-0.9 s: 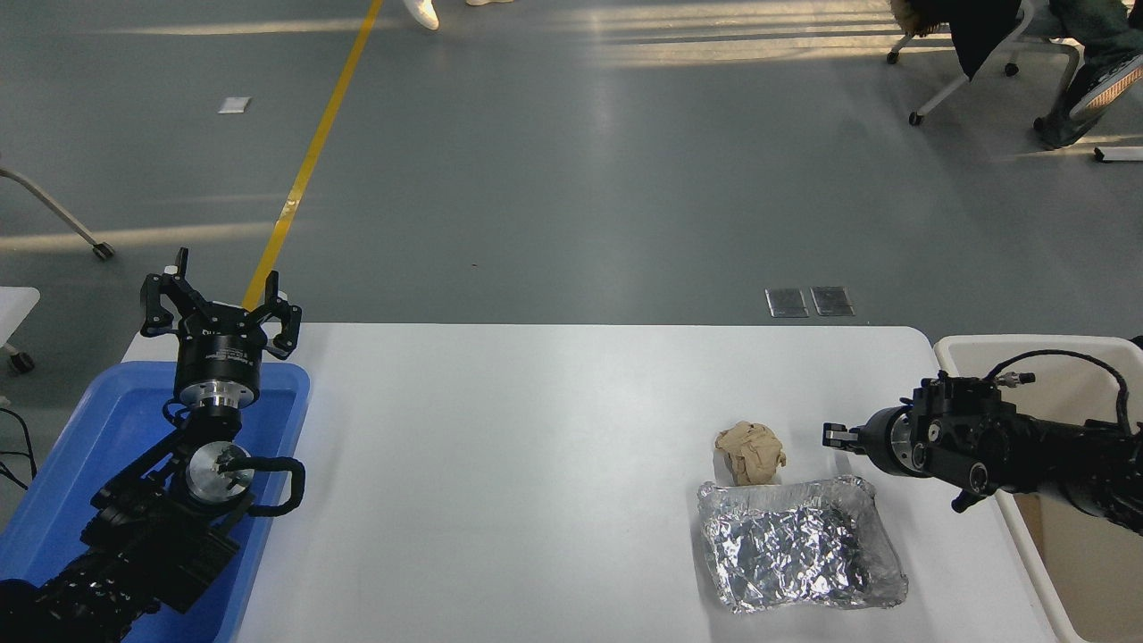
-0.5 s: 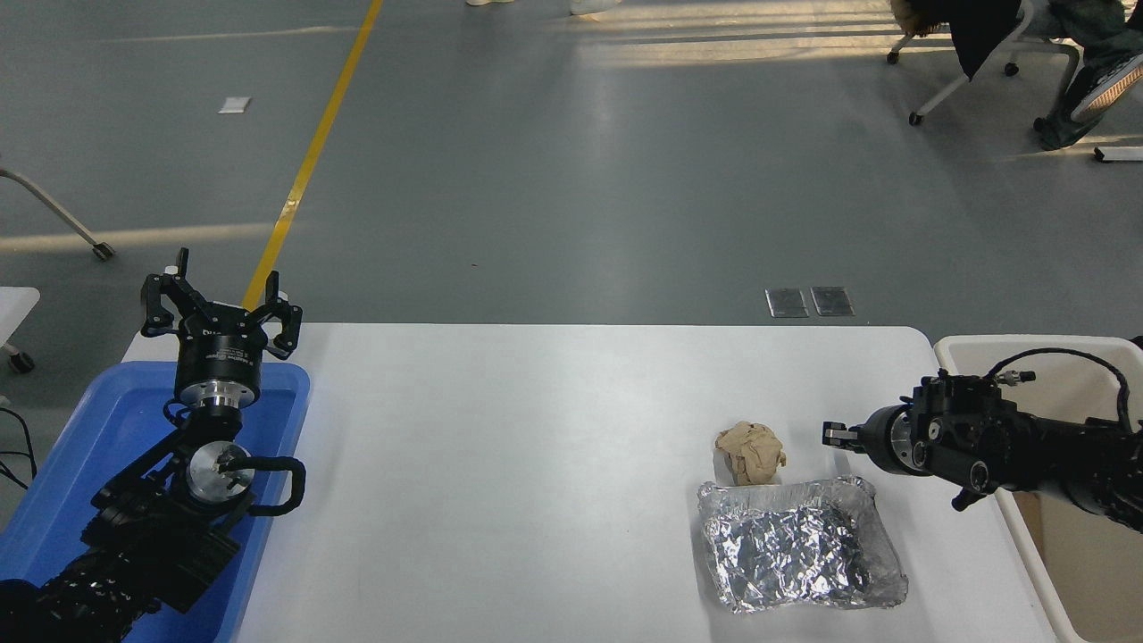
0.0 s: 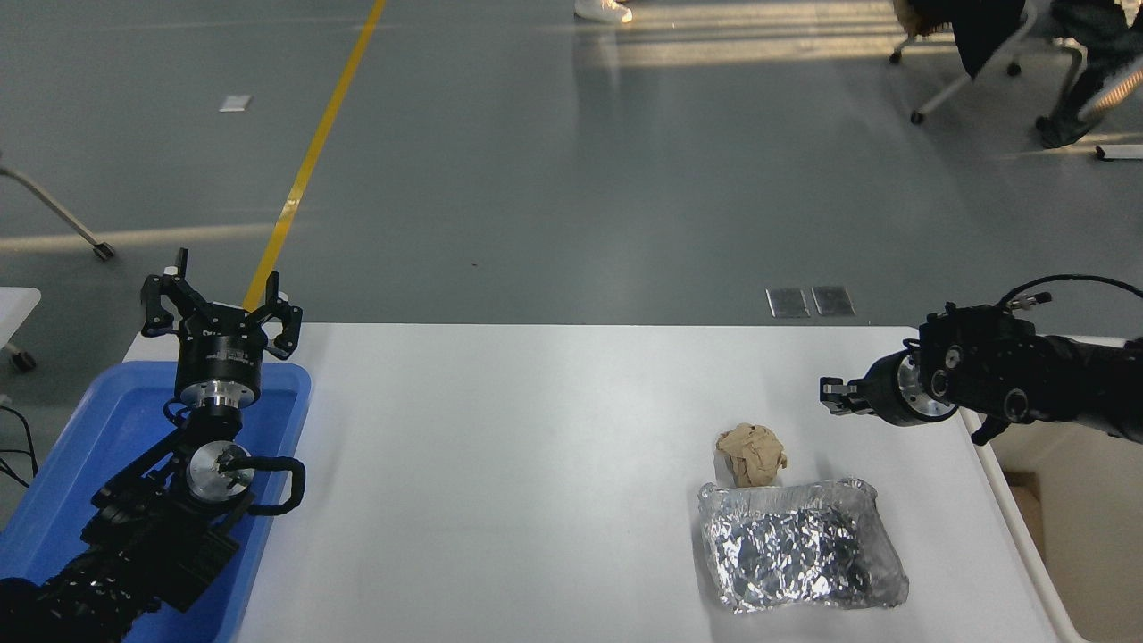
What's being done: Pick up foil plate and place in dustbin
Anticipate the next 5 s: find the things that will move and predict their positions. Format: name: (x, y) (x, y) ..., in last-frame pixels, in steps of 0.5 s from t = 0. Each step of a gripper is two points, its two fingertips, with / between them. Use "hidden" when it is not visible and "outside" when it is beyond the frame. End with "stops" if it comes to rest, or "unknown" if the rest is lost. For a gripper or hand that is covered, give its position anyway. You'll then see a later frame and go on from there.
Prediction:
crumpled foil plate: (800, 543) (800, 543) (800, 543) (800, 543) (800, 543) (800, 543) (800, 543) (800, 543) (815, 540) (883, 494) (959, 378)
robot's right gripper: (837, 409)/(837, 409) (886, 291)/(915, 298) (938, 248)/(1035, 255) (938, 346)/(1045, 346) (896, 437)/(996, 439) (880, 484)/(964, 479) (857, 524)/(932, 520) (863, 542)/(891, 541) (875, 540)/(875, 540) (980, 493)/(980, 493) (1084, 352)/(1084, 352)

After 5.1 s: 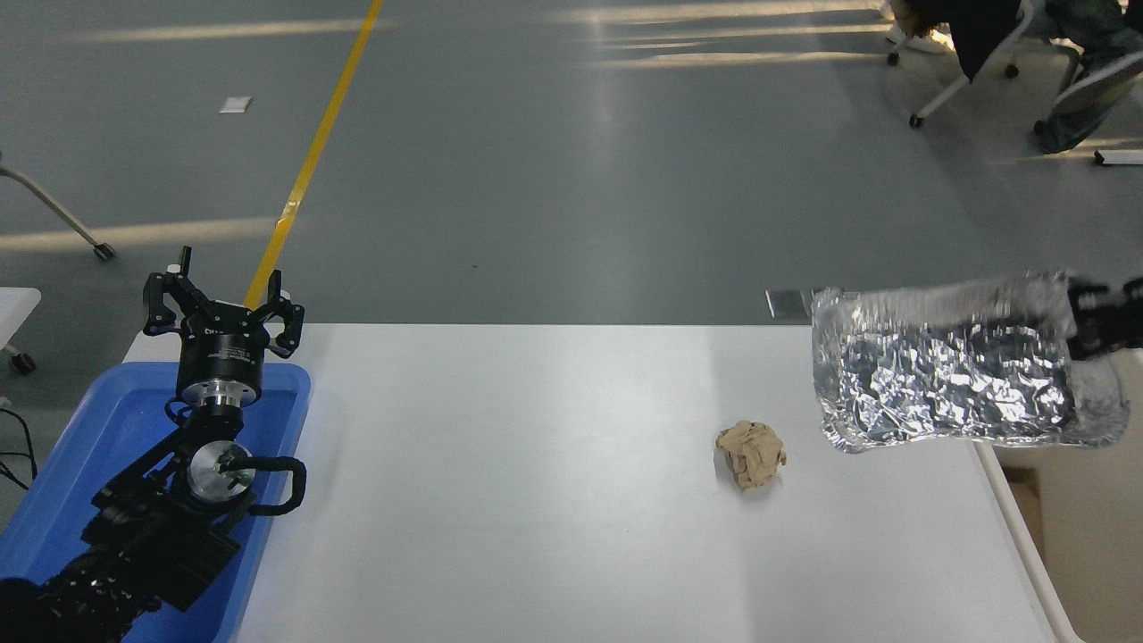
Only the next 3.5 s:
crumpled foil plate: (966, 363) (1035, 278) hidden (1141, 372) (1095, 462) hidden hidden hidden
robot's right gripper: (1092, 339)/(1092, 339) outside outside outside outside (1130, 456)/outside (1026, 352)/(1122, 375) (880, 371)/(979, 383)

